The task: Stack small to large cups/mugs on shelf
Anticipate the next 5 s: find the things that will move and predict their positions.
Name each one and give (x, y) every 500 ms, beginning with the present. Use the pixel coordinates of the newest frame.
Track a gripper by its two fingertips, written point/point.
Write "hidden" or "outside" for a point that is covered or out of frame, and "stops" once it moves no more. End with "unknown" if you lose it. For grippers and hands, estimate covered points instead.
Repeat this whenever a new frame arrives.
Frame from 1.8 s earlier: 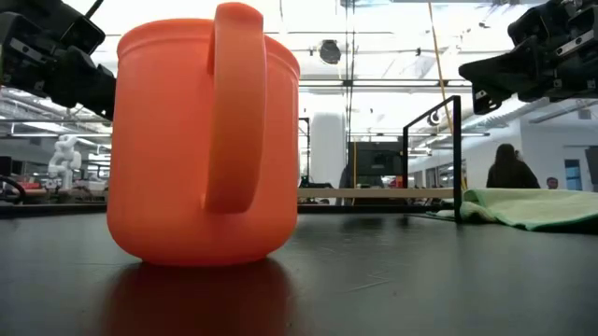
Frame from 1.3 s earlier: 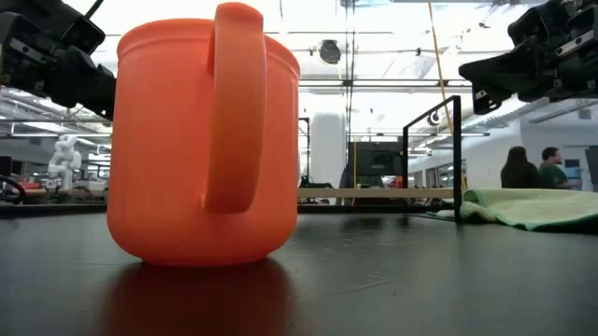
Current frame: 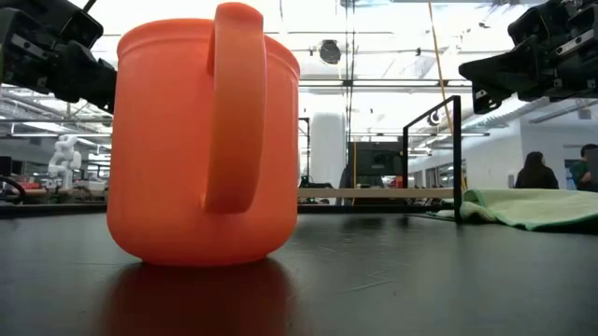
left gripper: (148, 99)/(142, 103) (153, 77)/(147, 81) (157, 66)/(151, 70) (158, 63)/(153, 67) (156, 66)/(151, 70) (155, 70)/(149, 74) (154, 77)/(148, 80) (153, 81)/(147, 85) (152, 84)/(147, 88) (152, 87)/(146, 91) (152, 89)/(146, 93)
right gripper: (459, 68)/(462, 74) (460, 60)/(462, 66) (439, 29)/(443, 34) (384, 8)/(388, 13) (326, 29)/(331, 33) (278, 49)/(284, 54) (269, 70)/(276, 75) (262, 87)/(272, 93) (259, 101)/(274, 107) (250, 73)/(270, 79) (243, 95)/(269, 101)

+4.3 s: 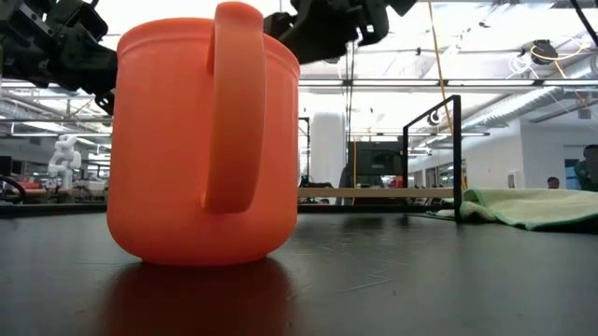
clear glass mug: hidden hidden hidden hidden (260, 181) (267, 180) (273, 178) (271, 167) (268, 132) (278, 100) (288, 69)
left gripper: (152, 86)/(147, 90) (152, 88)/(146, 92) (151, 91)/(146, 94) (151, 91)/(146, 94) (151, 92)/(146, 96) (150, 97)/(145, 101) stops
right gripper: (253, 63)/(270, 70) (246, 86)/(269, 92) (242, 110)/(270, 115) (248, 132)/(278, 135) (253, 147)/(282, 149) (261, 156)/(281, 156) (271, 156)/(278, 156) (269, 143)/(276, 144) (267, 108)/(274, 109) (276, 76)/(282, 79) (285, 45)/(291, 48)

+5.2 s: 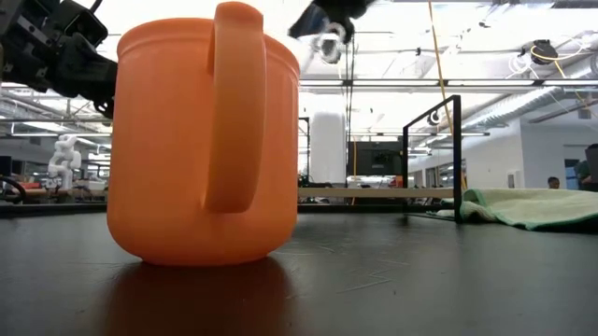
clear glass mug: (292, 56) (334, 68) (347, 83) (353, 99) (359, 114) (361, 129) (360, 143) (352, 153) (349, 158) stops
right gripper: (289, 33)/(294, 36) (335, 54)/(341, 59) (350, 71)/(355, 75) (356, 86)/(362, 89) (362, 101)/(368, 104) (363, 113)/(368, 116) (359, 124)/(364, 127) (348, 134)/(354, 137) (350, 143)/(356, 146) stops

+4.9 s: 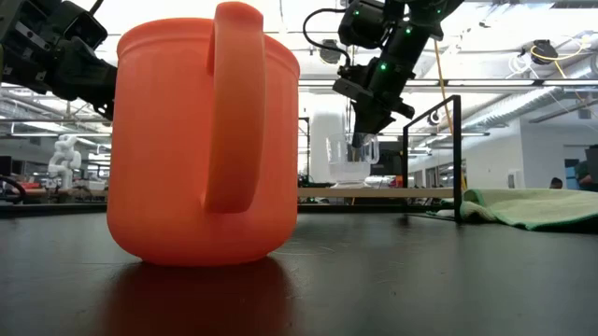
left gripper: (149, 103)/(144, 106) (149, 103)/(144, 106) (152, 98)/(146, 102) (164, 74)/(158, 78) (175, 50)/(170, 54) (213, 27)/(206, 32) (240, 19)/(233, 24) (277, 27)/(269, 34) (320, 79)/(316, 91) (337, 77)/(329, 92) (341, 119)/(332, 131)
right gripper: (352, 145)/(359, 147) (347, 142)/(356, 145) (342, 135)/(353, 139) (342, 113)/(352, 118) (343, 90)/(351, 97) (356, 90)/(362, 95) (400, 60)/(403, 68) (422, 63)/(424, 73) (436, 69)/(435, 77) (453, 66)/(450, 77) (454, 71)/(450, 81)

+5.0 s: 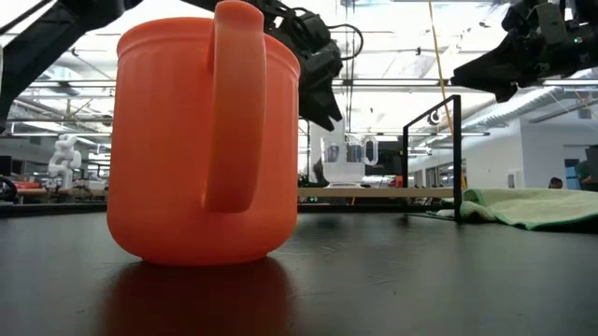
left gripper: (341, 119)/(332, 131) (332, 128)/(322, 137) (333, 130)/(321, 137) (331, 148)/(319, 154) (334, 148)/(321, 154) (335, 144)/(322, 150) (335, 138)/(322, 145) (337, 134)/(323, 141) (337, 134)/(323, 141) (336, 137)/(323, 144) (335, 142)/(325, 147)

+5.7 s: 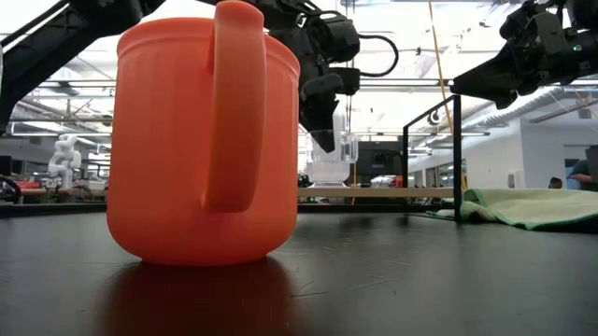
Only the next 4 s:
clear glass mug: (330, 159) (325, 159) (317, 158) (303, 150) (290, 131) (273, 104) hidden hidden hidden
left gripper: (334, 149)/(328, 152) (329, 150)/(324, 152) (323, 149)/(318, 151) (311, 140)/(307, 142) (299, 123)/(294, 124) (270, 96)/(265, 97) (222, 105)/(218, 106) (221, 114)/(217, 115) (218, 126)/(214, 127)

